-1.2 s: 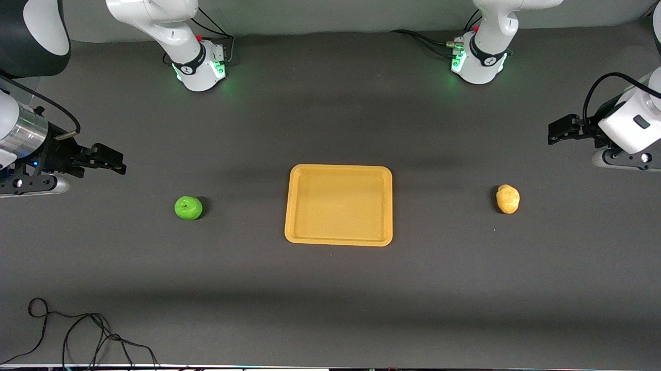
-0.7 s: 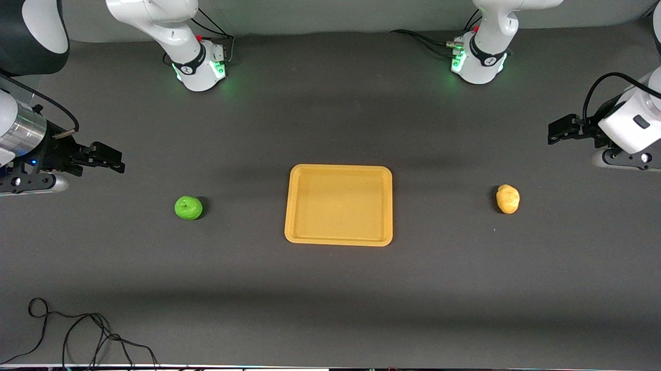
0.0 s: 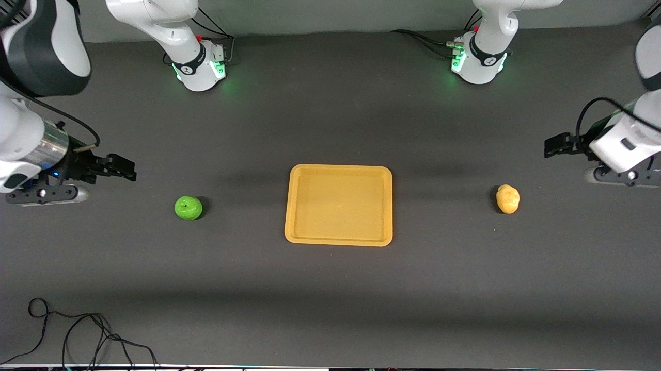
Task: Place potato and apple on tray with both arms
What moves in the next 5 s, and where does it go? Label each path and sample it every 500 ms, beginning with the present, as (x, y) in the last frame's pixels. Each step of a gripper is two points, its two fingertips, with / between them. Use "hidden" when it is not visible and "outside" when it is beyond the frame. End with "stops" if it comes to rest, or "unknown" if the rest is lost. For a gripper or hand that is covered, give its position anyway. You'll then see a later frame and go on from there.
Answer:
green apple: (188, 207) (188, 207) (188, 207) (188, 207) (188, 207) (188, 208) (184, 212) (188, 215) (211, 211) (237, 209) (258, 210)
yellow potato: (507, 199) (507, 199) (507, 199) (507, 199) (517, 196) (513, 189) (454, 186) (400, 188) hidden hidden hidden
robot's left gripper: (546, 155)/(586, 158) (520, 185)/(552, 187) (502, 196)/(531, 198) (497, 202)/(523, 204) (500, 199)/(520, 200) (524, 189)/(548, 189) (442, 188)/(466, 187) (369, 198)/(390, 196) (338, 202)/(357, 199) (340, 205)/(359, 203) (341, 210)/(368, 207)
robot's right gripper: (98, 181)/(134, 178) (128, 197)/(160, 195) (153, 214)/(182, 213) (166, 216)/(193, 215) (175, 211)/(201, 209) (178, 209)/(201, 208) (175, 211)/(197, 210) (168, 218)/(193, 216) (200, 209)/(227, 209) (220, 207)/(246, 210) (242, 208)/(267, 211)

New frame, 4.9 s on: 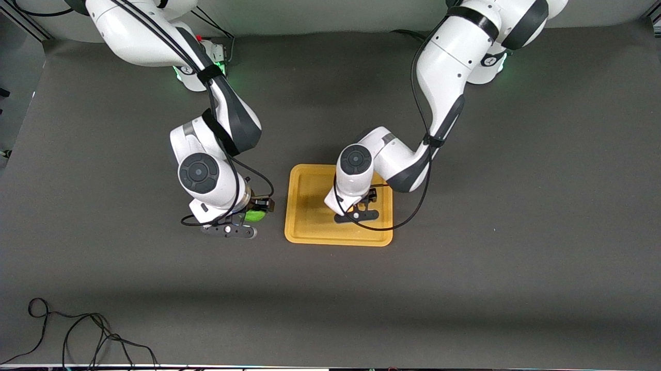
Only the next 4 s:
green apple: (253, 209) (278, 209) (308, 203) (311, 201) stops
robot's left gripper: (339, 207)/(363, 204) (353, 217)/(382, 212) (421, 211)/(453, 208) (524, 183)/(558, 183) (561, 160)/(604, 162) (562, 144)/(606, 147) (566, 143)/(610, 146) (559, 142)/(604, 146) (559, 143)/(603, 146)
robot's right gripper: (239, 207)/(265, 210) (264, 205)/(288, 209) (296, 200)/(319, 204) (301, 196)/(323, 200) (297, 198)/(324, 203) (274, 208)/(304, 214) (185, 207)/(220, 209) (122, 177)/(155, 178) (82, 166)/(114, 168)

